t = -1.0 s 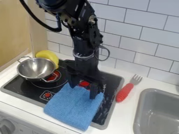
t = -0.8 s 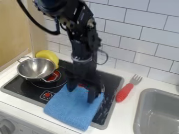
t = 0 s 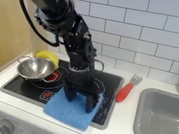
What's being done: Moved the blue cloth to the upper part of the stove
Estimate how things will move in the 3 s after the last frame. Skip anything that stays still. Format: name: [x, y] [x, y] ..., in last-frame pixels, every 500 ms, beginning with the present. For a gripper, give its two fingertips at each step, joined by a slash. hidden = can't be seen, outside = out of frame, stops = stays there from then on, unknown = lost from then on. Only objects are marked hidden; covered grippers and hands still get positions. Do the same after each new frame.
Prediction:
blue cloth: [75, 105] [79, 98] [86, 90] [91, 84] [96, 77] stops
black robot gripper: [70, 101]/[88, 112] [76, 94]/[93, 105] [83, 87]/[98, 98] [88, 81]/[103, 90] [93, 74]/[108, 83] [94, 73]/[109, 81] [93, 73]/[108, 82]

